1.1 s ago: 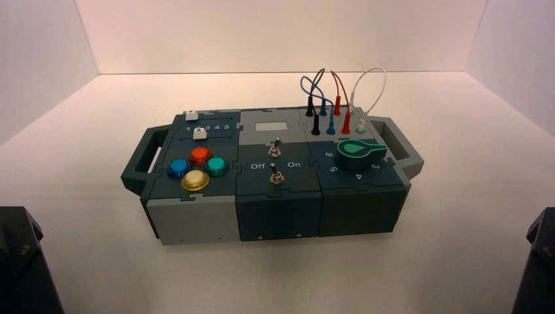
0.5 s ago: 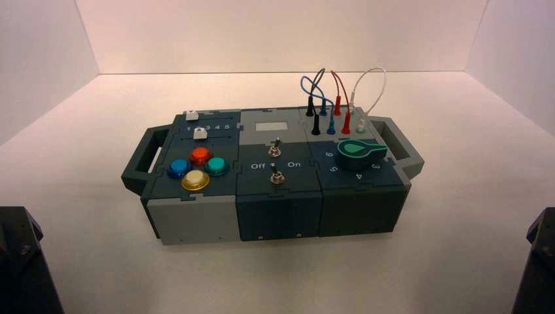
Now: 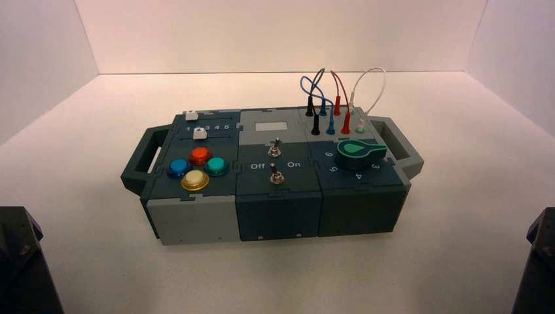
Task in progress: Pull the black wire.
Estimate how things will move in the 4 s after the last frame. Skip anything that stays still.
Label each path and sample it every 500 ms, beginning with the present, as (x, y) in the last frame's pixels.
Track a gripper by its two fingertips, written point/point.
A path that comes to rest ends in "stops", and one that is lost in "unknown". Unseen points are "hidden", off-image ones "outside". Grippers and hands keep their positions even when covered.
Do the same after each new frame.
black wire with plugs: (313, 101) (313, 101) (313, 101) (313, 101) (313, 101) (313, 101) (314, 101) (313, 89) (309, 96)
robot's left gripper: outside (148, 20)/(149, 20) (176, 41)/(176, 41) (182, 50)/(182, 50) (192, 50)/(192, 50) (194, 59)/(194, 59) stops
robot's right gripper: outside (382, 43)/(383, 43) (322, 99)/(359, 97) (305, 117)/(342, 113) (302, 119)/(338, 115) (302, 120)/(338, 116) (315, 120)/(322, 119) (311, 87)/(318, 87) (287, 109)/(309, 108)

